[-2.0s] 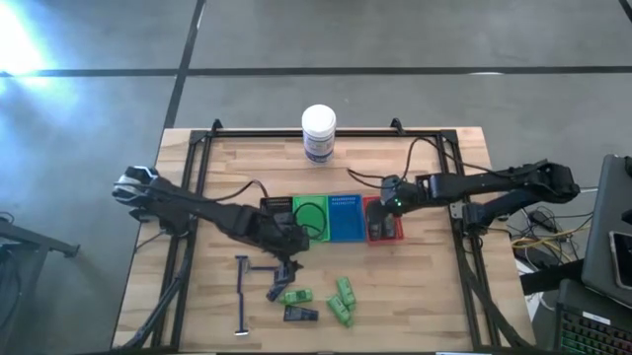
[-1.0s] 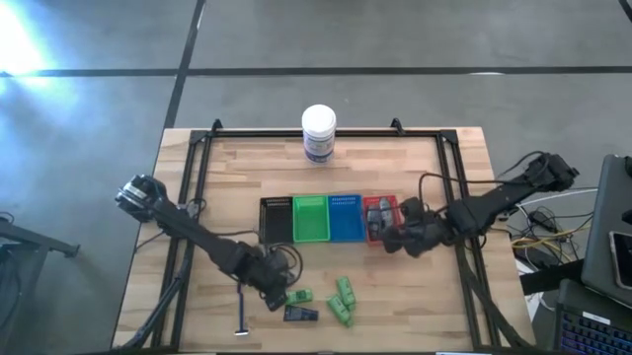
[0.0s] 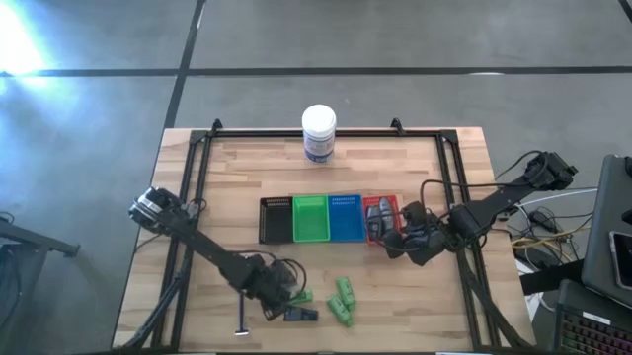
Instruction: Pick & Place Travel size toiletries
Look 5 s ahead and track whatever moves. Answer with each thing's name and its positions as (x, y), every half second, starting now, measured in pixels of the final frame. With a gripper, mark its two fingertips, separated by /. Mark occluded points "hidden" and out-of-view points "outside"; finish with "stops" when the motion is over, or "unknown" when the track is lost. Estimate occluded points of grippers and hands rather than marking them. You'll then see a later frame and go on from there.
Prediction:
dark toiletry tube: hidden hidden hidden hidden (293, 212) (300, 216) (308, 221) stops
robot's left gripper: (270, 289)/(275, 300) (272, 293)/(275, 300) (283, 274)/(287, 282) (276, 240)/(282, 242) (296, 223)/(302, 223) (309, 222)/(316, 221) (310, 225)/(319, 227) (295, 293)/(292, 307) (311, 311)/(308, 325) (310, 310)/(308, 322) (312, 279)/(313, 283)
robot's right gripper: (382, 239)/(399, 230) (378, 244)/(390, 236) (347, 261)/(355, 254) (341, 262)/(352, 255) (353, 251)/(363, 245) (356, 250)/(368, 243) (359, 252)/(371, 245) (365, 280)/(375, 264) (368, 284)/(377, 270) (369, 286)/(379, 271) (370, 275)/(378, 262)

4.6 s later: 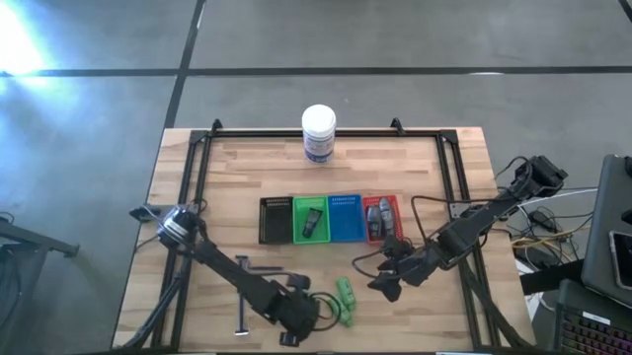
dark toiletry tube: hidden hidden (316, 211) (317, 217) (317, 224) stops
small green bottle: hidden hidden (296, 297) (296, 297) (296, 297) (296, 297) (296, 297) (296, 297) (295, 293) (290, 265) (279, 211)
robot's left gripper: (309, 310)/(307, 320) (313, 252)/(315, 256) (313, 203)/(317, 204) (310, 205)/(318, 207) (310, 225)/(317, 229) (305, 275)/(304, 287) (294, 291)/(292, 303) (294, 287)/(291, 308) (296, 288)/(295, 303) (291, 268)/(297, 274) (275, 215)/(283, 216)
robot's right gripper: (369, 286)/(378, 270) (369, 266)/(378, 254) (364, 248)/(376, 238) (366, 246)/(379, 238) (367, 248)/(380, 238) (373, 266)/(384, 253) (371, 294)/(381, 275) (363, 304)/(371, 278) (361, 305)/(368, 278) (369, 274)/(382, 249) (365, 256)/(381, 236)

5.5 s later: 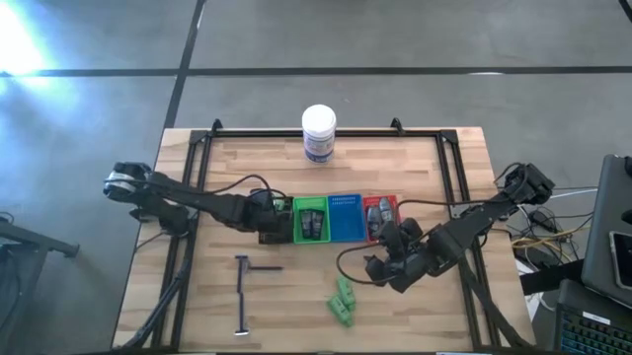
small green bottle: (340, 311) (340, 311) (340, 311) (340, 311) (340, 311) (340, 311) (340, 311) (341, 312) (344, 312) (347, 292) (281, 239)
robot's left gripper: (273, 217)/(281, 218) (272, 220)/(284, 222) (282, 263)/(287, 278) (262, 283)/(262, 300) (263, 284)/(261, 301) (316, 295)/(307, 309) (340, 304)/(330, 315) (343, 299)/(334, 310) (339, 302)/(330, 312) (326, 287)/(325, 298) (277, 247)/(285, 250)
robot's right gripper: (366, 258)/(383, 239) (366, 259)/(383, 240) (368, 281)/(385, 262) (352, 298)/(370, 282) (349, 293)/(370, 280) (369, 275)/(391, 265) (380, 264)/(400, 255) (383, 268)/(402, 256) (383, 267)/(402, 255) (383, 265)/(401, 251) (383, 254)/(399, 241)

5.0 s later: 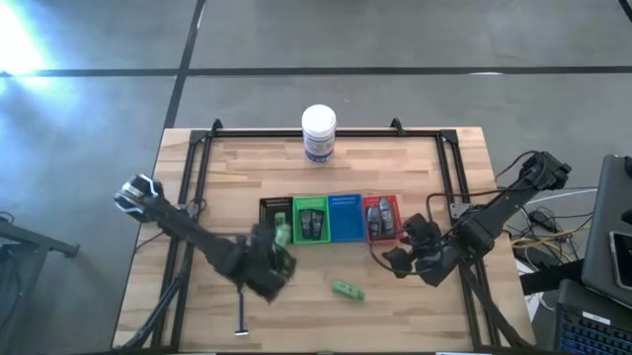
small green bottle: (281, 239) (275, 226) (272, 221) stops
small green bottle: (348, 291) (348, 291) (348, 291) (348, 291) (348, 291) (348, 291) (348, 291) (347, 291) (342, 286) (318, 262) (293, 236)
robot's left gripper: (277, 247)/(285, 250) (265, 221)/(273, 222) (267, 224)/(280, 225) (312, 256)/(312, 274) (343, 284)/(338, 300) (349, 282)/(341, 303) (345, 276)/(338, 295) (342, 280)/(338, 291) (341, 280)/(338, 290) (325, 276)/(325, 287) (284, 242)/(292, 244)
robot's right gripper: (383, 254)/(399, 241) (382, 252)/(399, 239) (382, 251)/(400, 239) (384, 258)/(402, 244) (385, 259)/(402, 245) (385, 258)/(403, 244) (385, 257)/(403, 244) (388, 262)/(404, 247) (393, 263)/(408, 247) (393, 249)/(407, 236) (392, 248)/(407, 237)

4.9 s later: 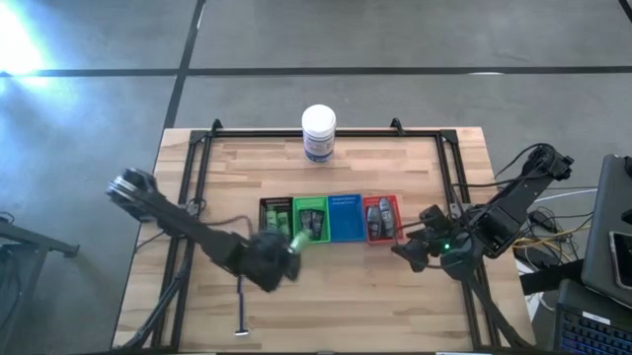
small green bottle: (299, 243) (274, 217) (274, 218) (278, 222) (275, 231) stops
blue disposable razor: (240, 272) (240, 272) (240, 272) (240, 272) (240, 272) (240, 272) hidden hidden hidden hidden (269, 256)
robot's left gripper: (293, 251)/(301, 255) (270, 227)/(278, 226) (270, 228)/(278, 227) (270, 231)/(280, 231) (264, 237)/(278, 238) (269, 261)/(274, 276) (228, 269)/(242, 277) (231, 272)/(245, 279) (238, 275)/(244, 278) (239, 272)/(240, 272) (276, 256)/(276, 257)
robot's right gripper: (392, 249)/(407, 237) (391, 247)/(407, 237) (391, 246)/(407, 236) (392, 248)/(407, 237) (392, 249)/(407, 237) (393, 253)/(408, 239) (394, 253)/(408, 239) (393, 253)/(408, 239) (393, 252)/(408, 239) (393, 253)/(408, 239) (385, 261)/(396, 246)

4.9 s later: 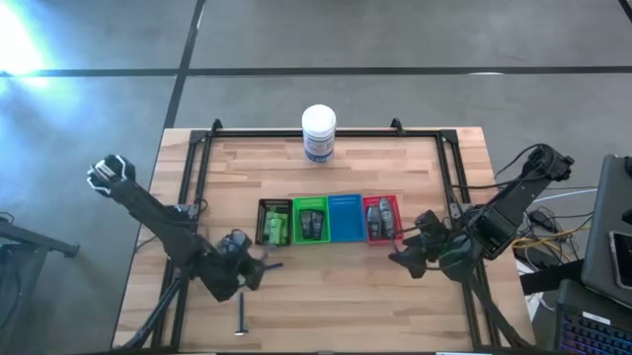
blue disposable razor: (263, 260) (293, 239) (313, 247) (327, 255) (326, 256) (326, 257) (327, 254) (339, 231) (337, 216) stops
robot's left gripper: (262, 264)/(263, 265) (295, 241)/(296, 242) (321, 254)/(321, 255) (328, 258)/(329, 259) (327, 263)/(327, 264) (327, 263)/(327, 264) (325, 258)/(328, 265) (297, 253)/(307, 267) (248, 262)/(261, 272) (240, 269)/(252, 277) (234, 297)/(247, 306)
robot's right gripper: (390, 257)/(403, 244) (359, 261)/(365, 242) (334, 264)/(339, 243) (324, 268)/(329, 246) (320, 263)/(322, 247) (318, 259)/(319, 250) (320, 254)/(320, 253) (335, 232)/(337, 230) (340, 210)/(342, 209) (338, 215)/(345, 213) (336, 214)/(348, 209)

